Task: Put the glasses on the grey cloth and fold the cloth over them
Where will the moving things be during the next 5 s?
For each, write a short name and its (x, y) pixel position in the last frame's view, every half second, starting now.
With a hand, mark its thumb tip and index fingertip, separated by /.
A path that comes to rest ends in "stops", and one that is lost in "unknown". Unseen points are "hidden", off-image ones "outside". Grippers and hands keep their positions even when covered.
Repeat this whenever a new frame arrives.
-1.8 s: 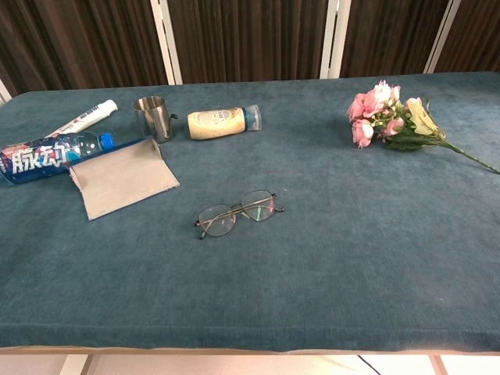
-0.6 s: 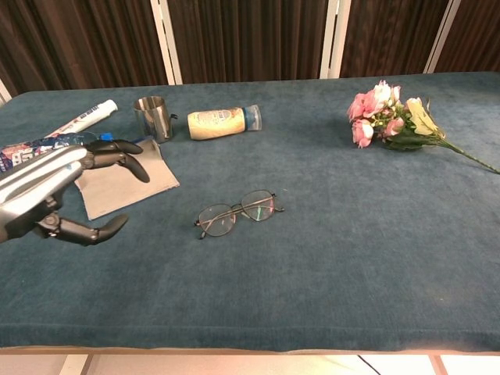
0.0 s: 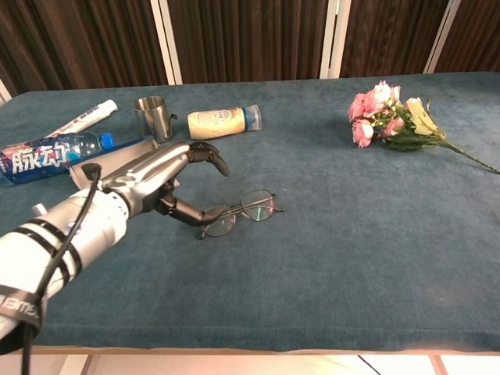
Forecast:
wire-frame glasses: (238, 213) (238, 213) (239, 213) (241, 232) (239, 233) (238, 234) (238, 235) (220, 204) (175, 171) (139, 158) (125, 162)
five-fingered robot hand: (224, 209)/(228, 175) (245, 209)/(244, 183) (249, 219)/(247, 198) (248, 240)/(244, 230) (243, 236)/(240, 229) (240, 233)/(238, 227) (241, 230)/(238, 225) (219, 199)/(218, 195) (174, 166)/(173, 162) (138, 153)/(136, 149) (124, 156)/(122, 153)

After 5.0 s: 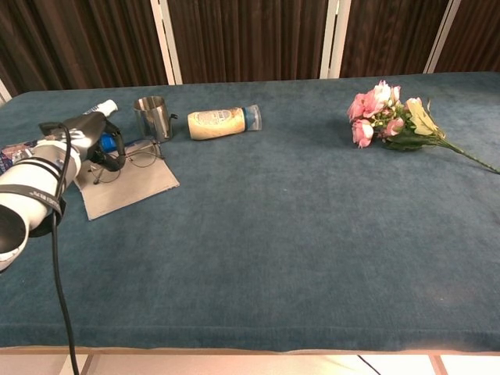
five-fingered robot hand: (124, 156)/(122, 153) (119, 158)/(117, 154) (119, 157)/(119, 151) (137, 156)/(135, 123) (155, 163)/(150, 114) (147, 170)/(144, 120) (134, 167)/(133, 116) (162, 172)/(166, 136) (155, 197)/(163, 164) (144, 206)/(153, 175) (139, 206)/(147, 179)

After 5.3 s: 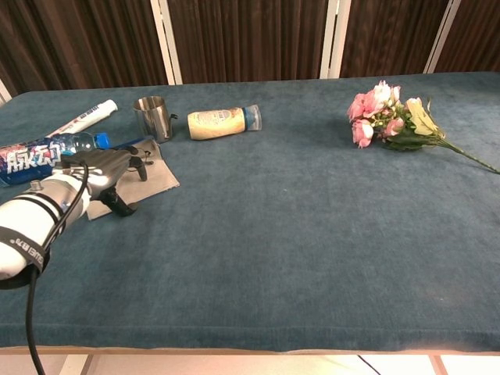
blue folding case with grey cloth lining: (123, 177) (119, 176) (114, 171) (112, 168) (113, 168) (114, 170) (112, 170) (115, 166) (116, 173) stops
blue drink bottle: (46, 157) (45, 155) (44, 150) (44, 146) stops
five-fingered robot hand: (137, 205)/(145, 180) (130, 205)/(139, 182) (121, 197)/(130, 178) (119, 180)/(124, 167) (118, 176)/(122, 167) (113, 161)/(120, 153) (110, 150)/(116, 144) (117, 145)/(121, 139) (121, 152)/(127, 151) (128, 147)/(135, 109) (139, 170)/(141, 125)

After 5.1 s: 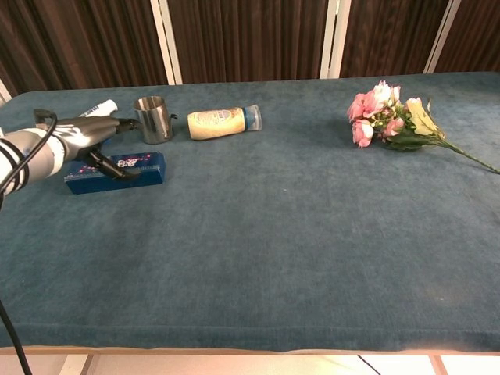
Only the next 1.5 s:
five-fingered robot hand: (141, 173)/(141, 127) (133, 179)/(134, 150) (129, 178)/(132, 149) (116, 175)/(128, 120)

